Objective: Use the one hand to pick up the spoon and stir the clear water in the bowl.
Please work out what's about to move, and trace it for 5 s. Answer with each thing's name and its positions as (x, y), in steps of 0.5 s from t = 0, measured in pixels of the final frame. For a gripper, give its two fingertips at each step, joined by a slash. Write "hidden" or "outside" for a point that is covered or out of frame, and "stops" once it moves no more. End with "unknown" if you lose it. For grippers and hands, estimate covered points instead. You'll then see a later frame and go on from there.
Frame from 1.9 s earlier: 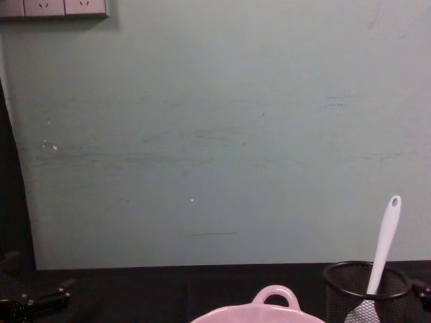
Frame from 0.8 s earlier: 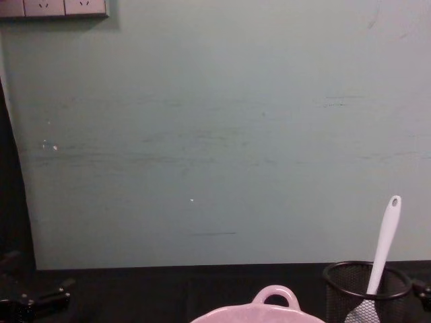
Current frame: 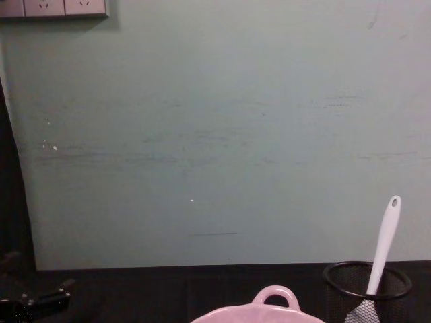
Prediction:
white silicone spatula: (374, 280) (374, 280) (374, 280) (374, 280) (374, 280) (374, 280) (374, 280) (372, 278) (374, 248) (378, 199) (368, 161)
robot's right gripper: outside (423, 208)/outside (383, 210)/(412, 236) (368, 212)/(398, 235) (364, 213)/(393, 236) (361, 212)/(390, 235) (364, 214)/(387, 232) (372, 220)/(382, 227) (377, 222)/(381, 226) (397, 166)/(402, 167) (368, 93)/(373, 93)

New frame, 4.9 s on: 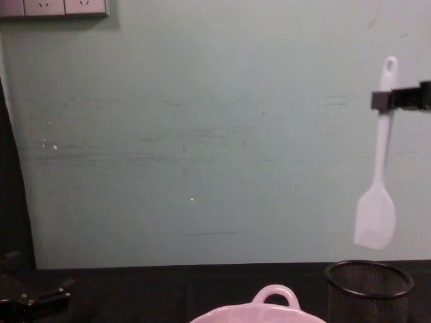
white silicone spatula: (381, 160) (315, 164) (290, 190) (276, 223) (266, 252) (274, 265) (246, 301) (214, 268) (252, 256) (239, 256) (226, 257)
robot's right gripper: (377, 100)/(381, 100) (310, 93)/(314, 93) (265, 164)/(270, 162) (253, 190)/(258, 188) (255, 191)/(259, 188) (269, 206)/(273, 204) (232, 239)/(237, 235) (198, 220)/(203, 216) (230, 207)/(235, 203) (245, 216)/(250, 212) (195, 217)/(200, 213)

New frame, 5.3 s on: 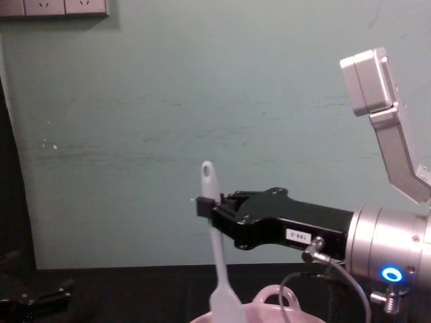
white silicone spatula: (219, 257) (222, 273) (225, 288) (239, 282) (261, 260) (263, 281) (237, 301) (222, 284) (257, 264) (273, 281) (244, 300)
robot's right gripper: (201, 204)/(207, 201) (248, 201)/(253, 198) (235, 230)/(240, 226) (195, 220)/(201, 216) (247, 207)/(253, 203) (268, 223)/(274, 219) (220, 241)/(226, 236) (197, 229)/(203, 224) (242, 209)/(247, 205) (260, 227)/(266, 223) (227, 243)/(233, 239)

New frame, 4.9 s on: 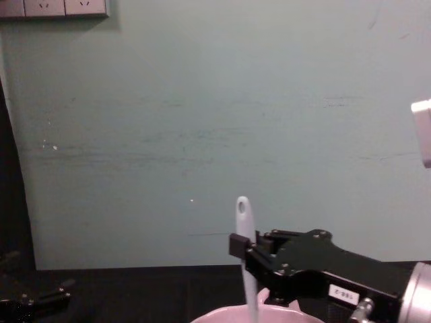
white silicone spatula: (252, 302) (214, 291) (252, 281) (278, 272) (255, 274) (232, 276) (236, 273) (266, 277) (242, 300) (211, 286) (251, 263)
robot's right gripper: (235, 242)/(241, 238) (196, 234)/(202, 230) (225, 214)/(230, 210) (266, 220)/(271, 217) (238, 238)/(244, 234) (189, 236)/(194, 232) (214, 217)/(220, 214) (251, 218)/(256, 215) (223, 236)/(228, 233) (190, 225)/(196, 222) (231, 210)/(237, 207)

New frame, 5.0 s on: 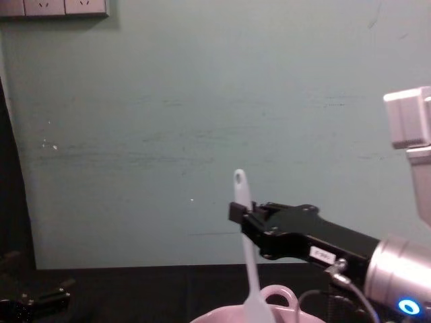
white silicone spatula: (251, 263) (267, 281) (259, 266) (301, 203) (373, 165) (396, 193) (391, 224) (387, 251) (384, 262) (382, 269) (380, 269)
robot's right gripper: (231, 210)/(237, 207) (253, 221)/(258, 219) (244, 204)/(250, 202) (291, 137)/(296, 136) (383, 91)/(388, 93) (406, 128)/(410, 131) (399, 164)/(403, 167) (393, 193)/(398, 196) (389, 208)/(393, 211) (384, 212)/(389, 215) (381, 213)/(386, 215)

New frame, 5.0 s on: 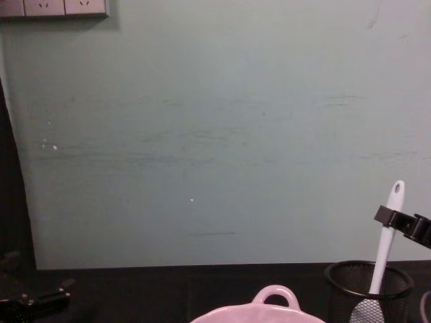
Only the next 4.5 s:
white silicone spatula: (380, 269) (378, 269) (378, 273) (381, 277) stops
robot's right gripper: (381, 213)/(386, 215) (378, 213)/(383, 215) (370, 210)/(386, 217) (362, 206)/(394, 220) (360, 209)/(397, 222) (374, 230)/(422, 222) (407, 232)/outside outside outside outside

